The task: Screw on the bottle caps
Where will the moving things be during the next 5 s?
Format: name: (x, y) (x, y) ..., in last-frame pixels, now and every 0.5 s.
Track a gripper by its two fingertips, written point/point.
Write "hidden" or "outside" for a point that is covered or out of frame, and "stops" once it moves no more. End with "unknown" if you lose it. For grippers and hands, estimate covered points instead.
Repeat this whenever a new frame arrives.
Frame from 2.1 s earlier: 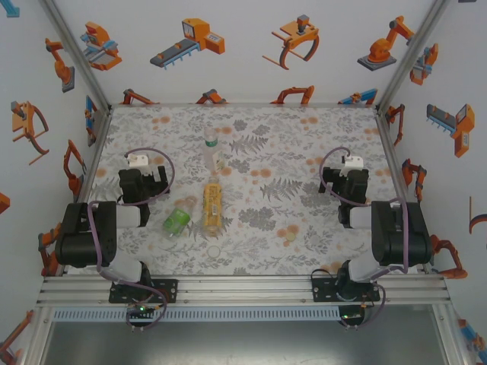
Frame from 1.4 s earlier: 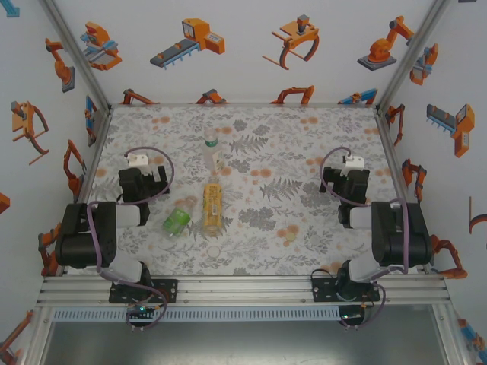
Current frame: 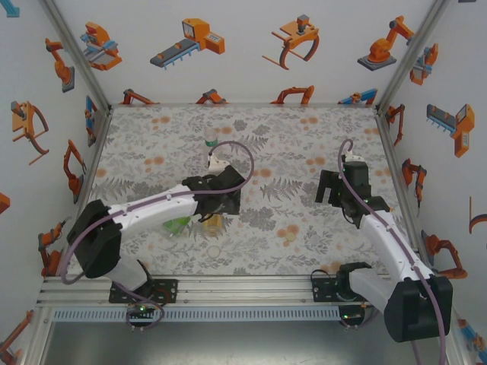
yellow-label plastic bottle: (212, 206) (212, 206) (212, 206) (214, 206) (217, 207) (222, 208) (226, 201) (224, 184) (213, 181) (206, 184) (203, 187)
robot's left gripper: (206, 194)/(234, 195) (204, 200)/(230, 200) (205, 203)/(229, 200) (208, 205)/(228, 203) (212, 202)/(226, 201) (224, 206)/(238, 209) (230, 189)/(244, 195) (228, 182)/(239, 192) (215, 175)/(224, 190) (206, 176)/(214, 193) (203, 181)/(212, 197)
robot's right gripper: (322, 182)/(346, 186) (320, 184)/(344, 189) (319, 185)/(342, 189) (318, 186)/(339, 190) (317, 186)/(339, 190) (317, 186)/(339, 190) (316, 185)/(336, 189) (302, 188)/(321, 190) (289, 204)/(306, 203) (281, 217)/(296, 216) (281, 222)/(294, 220)

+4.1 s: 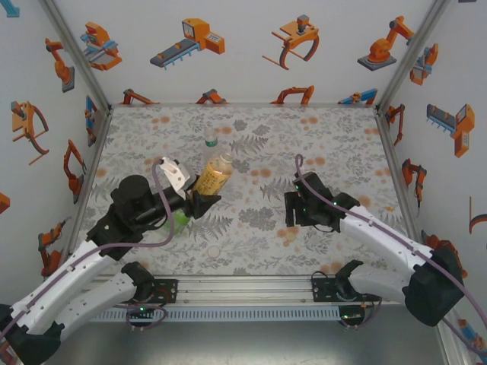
yellow-label plastic bottle: (211, 181) (205, 185) (204, 187) (205, 188) (207, 188) (207, 188) (208, 188) (215, 198) (228, 213) (242, 231) (243, 236)
pale yellow bottle cap: (290, 236) (290, 236) hidden hidden hidden hidden hidden hidden hidden (273, 227) (274, 231)
robot's left gripper: (210, 174)/(220, 189) (204, 178)/(212, 195) (204, 181)/(212, 197) (206, 181)/(214, 196) (207, 181)/(215, 196) (206, 180)/(215, 196) (206, 181)/(215, 196) (214, 184)/(221, 198) (226, 210)/(230, 225) (244, 226)/(243, 243) (247, 232)/(243, 249)
robot's right gripper: (287, 208)/(304, 207) (280, 217)/(294, 216) (282, 223)/(294, 222) (282, 224)/(292, 223) (282, 223)/(292, 223) (283, 224)/(292, 224) (284, 223)/(292, 223) (269, 199)/(276, 197) (268, 211)/(271, 203) (270, 230)/(270, 219) (271, 236)/(270, 224)

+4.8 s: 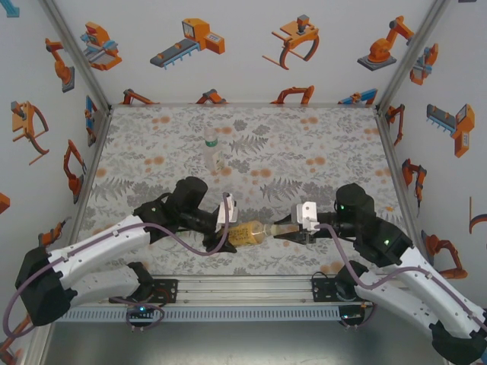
yellow-label plastic bottle: (243, 234) (243, 239) (243, 243) (242, 240) (240, 231) (238, 223) (238, 220) (239, 222) (241, 227) (244, 235) (243, 239)
pale yellow bottle cap: (275, 230) (274, 234) (273, 239) (269, 235) (264, 225) (259, 215) (259, 212) (263, 214) (265, 220) (268, 229) (268, 233)
robot's left gripper: (246, 230)/(243, 247) (245, 235)/(242, 251) (245, 240)/(241, 255) (246, 243)/(241, 258) (242, 234)/(239, 251) (237, 219)/(238, 236) (237, 213)/(240, 229) (243, 213)/(244, 230) (245, 222)/(244, 239) (248, 233)/(244, 249) (248, 237)/(243, 253)
robot's right gripper: (272, 234)/(272, 222) (270, 239)/(268, 227) (271, 244)/(268, 232) (272, 248)/(269, 237) (264, 231)/(264, 221) (259, 200)/(264, 201) (263, 194)/(268, 197) (265, 192)/(277, 192) (267, 205)/(275, 191) (270, 238)/(268, 218) (267, 239)/(264, 223)

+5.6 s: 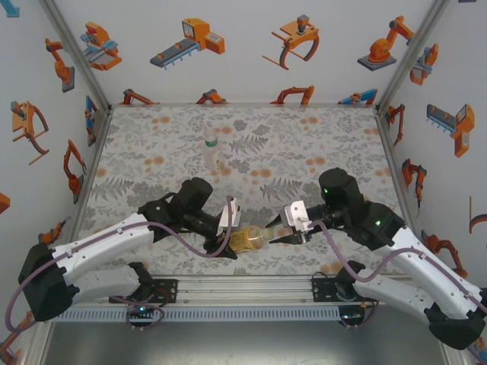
yellow-label plastic bottle: (243, 240) (241, 238) (236, 223) (238, 221) (243, 227) (244, 232) (246, 236) (247, 239) (246, 236) (246, 224) (246, 219)
pale yellow bottle cap: (268, 234) (265, 231) (256, 215) (258, 213) (265, 220) (266, 224) (268, 228) (269, 230) (268, 228) (266, 217) (266, 213)
robot's left gripper: (248, 237)/(243, 253) (245, 236)/(242, 252) (240, 220)/(241, 236) (243, 217)/(245, 233) (249, 224)/(248, 241) (252, 236)/(249, 251) (252, 237)/(248, 253) (252, 238)/(248, 254) (251, 234)/(248, 250) (247, 216)/(249, 232) (251, 213)/(253, 229)
robot's right gripper: (267, 242)/(263, 227) (260, 230)/(260, 220) (258, 199)/(264, 200) (260, 194)/(268, 197) (265, 201)/(274, 189) (270, 241)/(266, 219) (268, 242)/(264, 226) (266, 240)/(263, 226) (261, 226)/(262, 216) (266, 196)/(272, 197) (269, 194)/(278, 194)

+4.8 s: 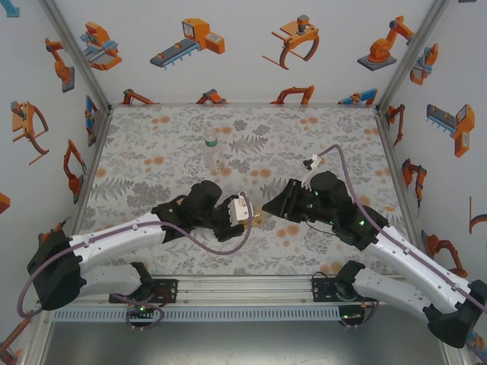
yellow-label plastic bottle: (245, 217) (248, 223) (250, 228) (249, 231) (249, 234) (244, 223) (245, 219) (250, 227) (253, 240) (253, 244) (252, 234)
pale yellow bottle cap: (264, 210) (268, 217) (271, 222) (270, 226) (269, 230) (264, 217) (264, 213) (270, 221) (274, 233) (274, 236) (272, 227)
robot's left gripper: (249, 214)/(251, 230) (254, 217)/(254, 233) (255, 226)/(254, 243) (255, 231)/(253, 248) (255, 232)/(252, 249) (250, 218)/(252, 234) (250, 214)/(252, 229) (258, 227)/(257, 244) (261, 242)/(256, 257) (260, 245)/(255, 260) (260, 246)/(255, 261)
robot's right gripper: (270, 194)/(276, 196) (269, 203)/(278, 190) (268, 235)/(267, 213) (267, 236)/(265, 221) (266, 233)/(265, 221) (263, 202)/(268, 198) (268, 194)/(275, 196) (270, 210)/(277, 197) (271, 244)/(268, 224) (272, 245)/(269, 229) (271, 242)/(269, 231)

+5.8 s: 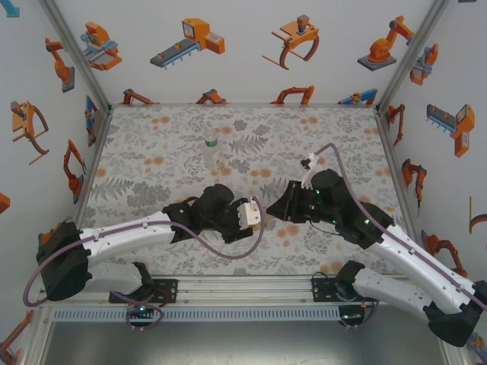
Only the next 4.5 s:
yellow-label plastic bottle: (250, 219) (251, 227) (253, 235) (255, 243) (255, 243) (254, 241) (250, 230) (246, 218) stops
pale yellow bottle cap: (269, 213) (271, 221) (274, 230) (275, 236) (275, 236) (274, 235) (269, 225) (264, 212) stops
robot's left gripper: (256, 216)/(258, 232) (259, 212)/(262, 228) (262, 233)/(259, 249) (263, 242)/(259, 258) (263, 243)/(259, 259) (263, 243)/(259, 259) (256, 227)/(256, 243) (250, 213)/(254, 229) stops
robot's right gripper: (272, 196)/(278, 197) (276, 190)/(284, 192) (272, 224)/(276, 207) (273, 244)/(270, 226) (273, 243)/(270, 227) (271, 239)/(270, 229) (265, 215)/(268, 208) (269, 194)/(275, 195) (266, 191)/(274, 194) (264, 190)/(271, 193)

